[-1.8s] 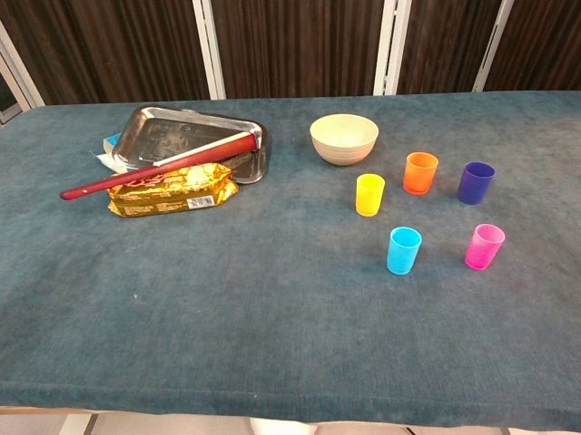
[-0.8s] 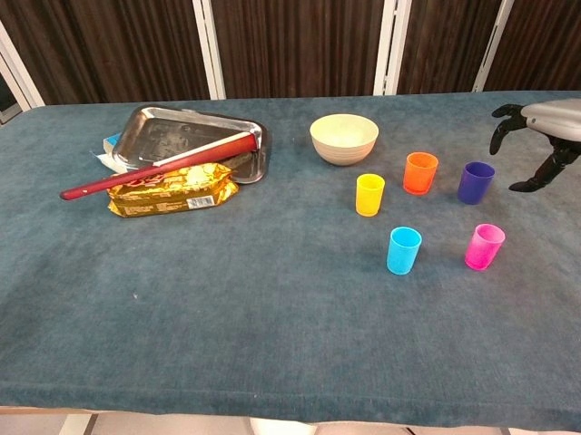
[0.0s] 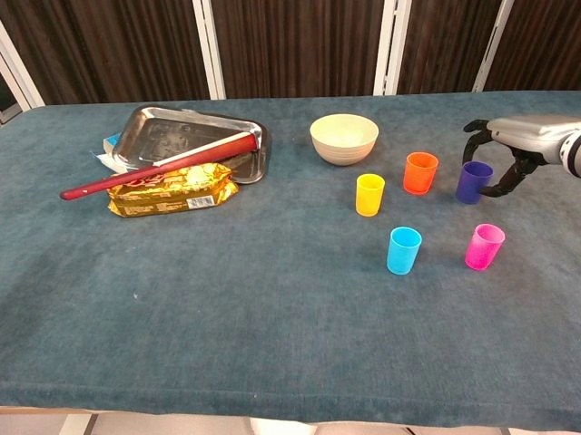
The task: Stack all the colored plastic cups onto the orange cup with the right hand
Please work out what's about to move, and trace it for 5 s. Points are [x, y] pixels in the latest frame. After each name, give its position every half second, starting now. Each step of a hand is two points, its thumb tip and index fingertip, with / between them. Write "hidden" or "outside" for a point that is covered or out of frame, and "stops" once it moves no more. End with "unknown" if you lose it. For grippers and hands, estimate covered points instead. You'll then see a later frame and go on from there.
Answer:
dark purple plastic cup: [474, 182] [478, 183] [460, 129] [429, 140] [420, 170] [420, 170] hidden hidden hidden [420, 170] [420, 170]
yellow plastic cup: [369, 195] [369, 195] [369, 195] [369, 195] [369, 195] [369, 195] [369, 195] [370, 194] [380, 179] [423, 133] [422, 163]
right robot hand: [479, 191]/[465, 166] [477, 192]/[467, 170] [460, 137]/[451, 114] [428, 150]/[422, 124] [429, 163]/[414, 118] [391, 179]/[367, 121] [372, 206]/[357, 176] [371, 203]/[361, 178] [379, 186]/[372, 162] [421, 140]/[416, 115] [426, 157]/[414, 119]

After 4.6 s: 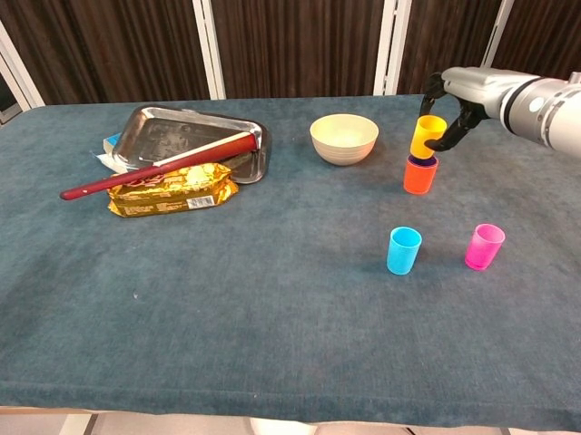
yellow plastic cup: [428, 137] [420, 169] [420, 169] [420, 169] [420, 169] hidden hidden [420, 169] stops
light blue plastic cup: [403, 250] [403, 250] [403, 250] [403, 250] [403, 250] [405, 236] [416, 184] [429, 127] [425, 147] [420, 169] [420, 169]
right robot hand: [426, 143]/[421, 119] [426, 160]/[412, 119] [416, 202]/[381, 144] [410, 249]/[371, 203] [405, 260]/[380, 235] [405, 246]/[388, 228] [413, 192]/[403, 176] [423, 134]/[418, 118] [423, 149]/[414, 120] [427, 160]/[404, 106] [483, 233]/[438, 185]

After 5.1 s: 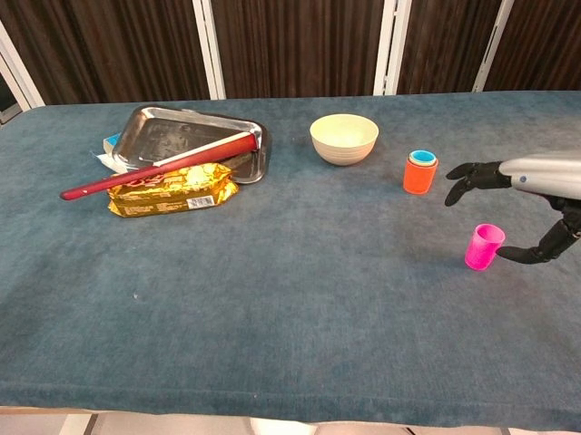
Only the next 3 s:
pink plastic cup: [484, 247] [484, 247] [484, 245] [479, 228] [457, 163] [438, 130] [431, 140]
right robot hand: [497, 251]/[448, 205] [496, 256]/[463, 227] [493, 252]/[469, 232] [486, 234]/[469, 217] [461, 168]/[451, 150] [441, 134]/[435, 115] [433, 144]/[428, 124]

